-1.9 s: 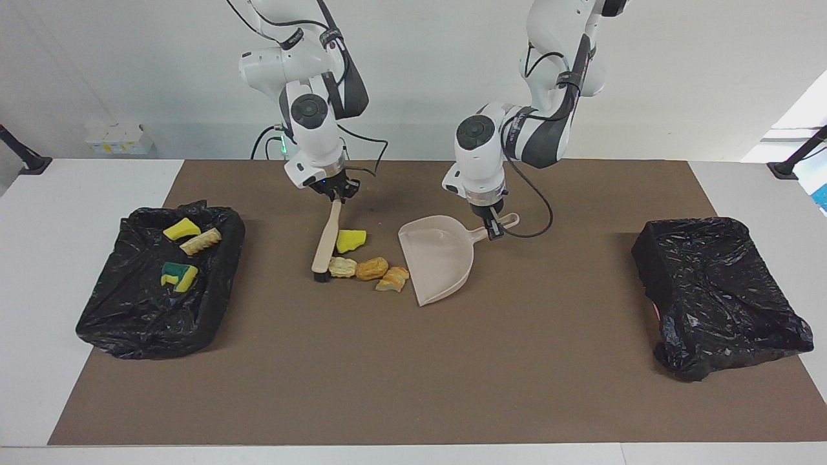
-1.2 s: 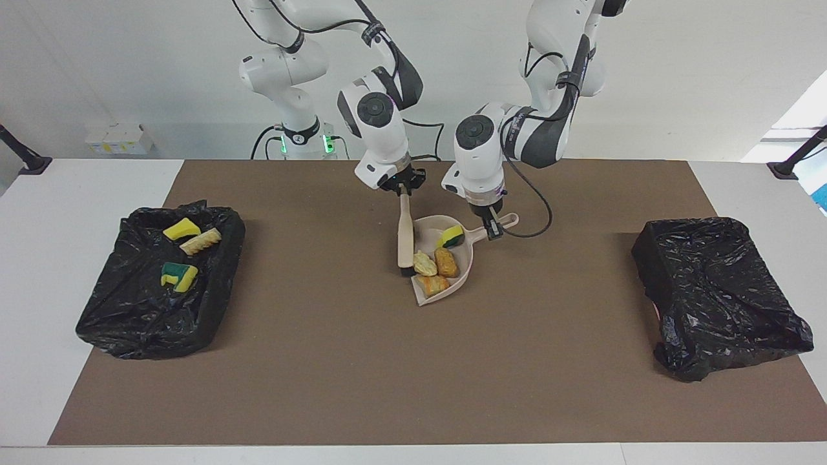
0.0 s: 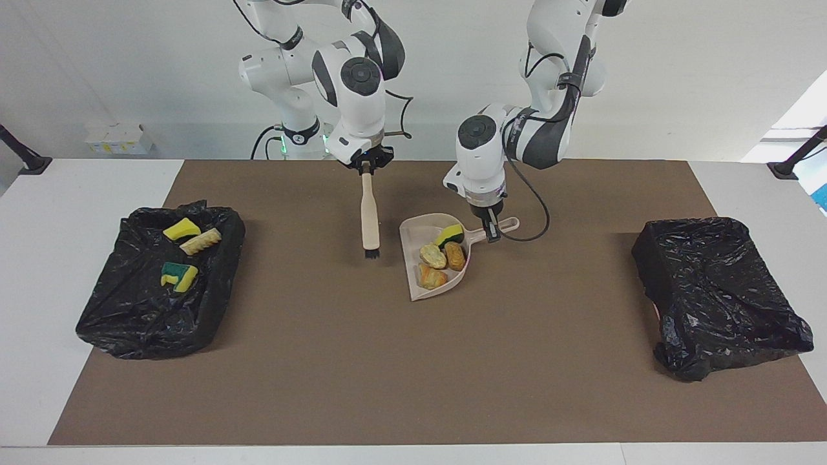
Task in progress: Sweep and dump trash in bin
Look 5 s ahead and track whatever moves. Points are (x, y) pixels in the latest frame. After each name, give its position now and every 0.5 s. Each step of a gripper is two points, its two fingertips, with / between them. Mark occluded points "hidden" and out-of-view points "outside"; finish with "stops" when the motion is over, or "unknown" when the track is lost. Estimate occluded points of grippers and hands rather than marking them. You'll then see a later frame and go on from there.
beige hand brush: (370, 213) (388, 199) (419, 193) (442, 200) stops
pale pink dustpan: (438, 253) (448, 252) (474, 250) (511, 241) (557, 246) (613, 248) (676, 245) (732, 245) (763, 257) (777, 260) (791, 248)
yellow and green sponge piece: (450, 235) (460, 234) (487, 230) (524, 221) (569, 225) (624, 225) (686, 221) (739, 222) (756, 236) (746, 249) (734, 255)
pale yellow bread piece: (433, 256) (442, 256) (468, 253) (503, 245) (552, 249) (610, 251) (673, 248) (724, 247) (731, 261) (709, 277) (709, 285)
brown oval nugget: (455, 256) (464, 255) (493, 253) (532, 245) (580, 249) (638, 250) (703, 247) (758, 246) (769, 260) (749, 276) (749, 294)
golden crusty bread piece: (432, 276) (441, 276) (468, 276) (505, 269) (555, 275) (616, 277) (681, 274) (734, 273) (744, 288) (723, 304) (712, 315)
robot's left gripper: (489, 232)/(492, 241) (500, 231)/(503, 241) (532, 228)/(537, 238) (576, 217)/(581, 227) (620, 218)/(627, 228) (682, 214)/(691, 225) (749, 206)/(760, 215) (811, 215)/(823, 225) outside outside outside
robot's right gripper: (362, 173)/(371, 173) (378, 160)/(387, 160) (411, 158)/(420, 158) (434, 170)/(443, 169) (427, 160)/(457, 160) (395, 152)/(432, 151) (333, 167)/(375, 162) (251, 173)/(298, 165) (185, 174)/(234, 167) (183, 158)/(232, 154) (190, 156)/(238, 151)

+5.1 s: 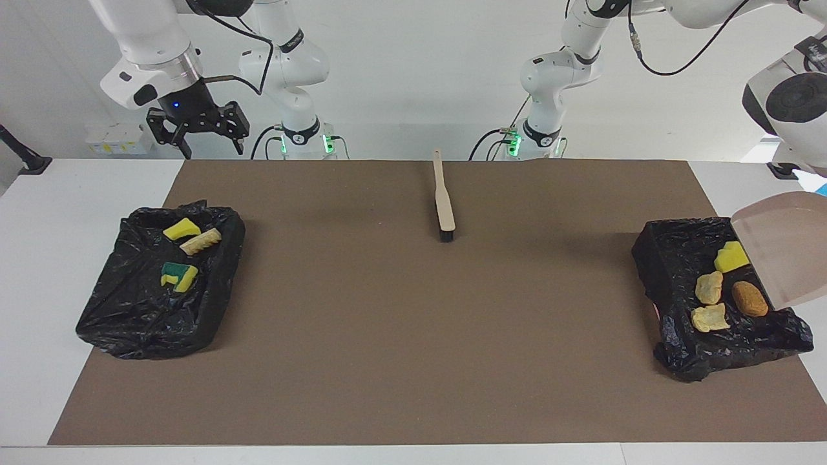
pale pink dustpan: (795, 245) (735, 251) (653, 265) (592, 287) (543, 318) (514, 329) (491, 330) (469, 327) (458, 324) (453, 320) (452, 319)
robot's left gripper: outside (810, 199)/(822, 210) (713, 217)/(725, 227) (629, 232)/(641, 239) (547, 259)/(560, 261) (499, 263)/(512, 264) (475, 272)/(487, 272) (458, 268)/(471, 269) (450, 267)/(462, 268) (447, 266)/(460, 267) (442, 263)/(468, 265)

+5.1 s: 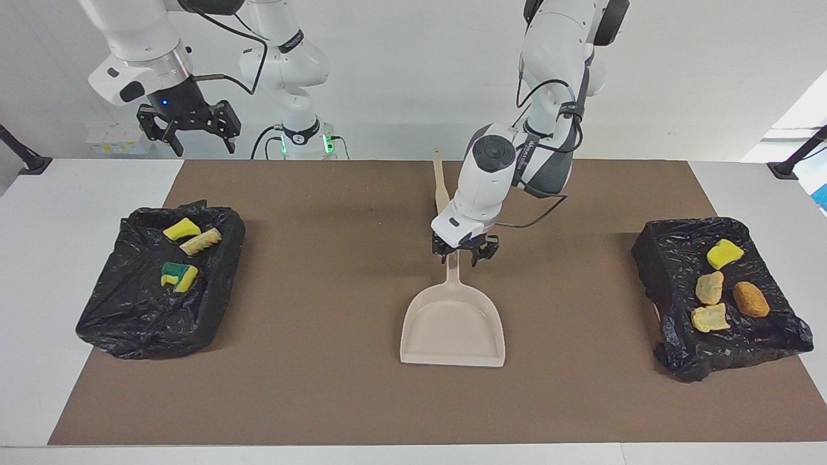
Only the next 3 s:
robot's left gripper: (445, 261)/(473, 264) (483, 246)/(521, 250) (556, 206)/(602, 210) (596, 168)/(642, 168) (621, 162)/(666, 163) stops

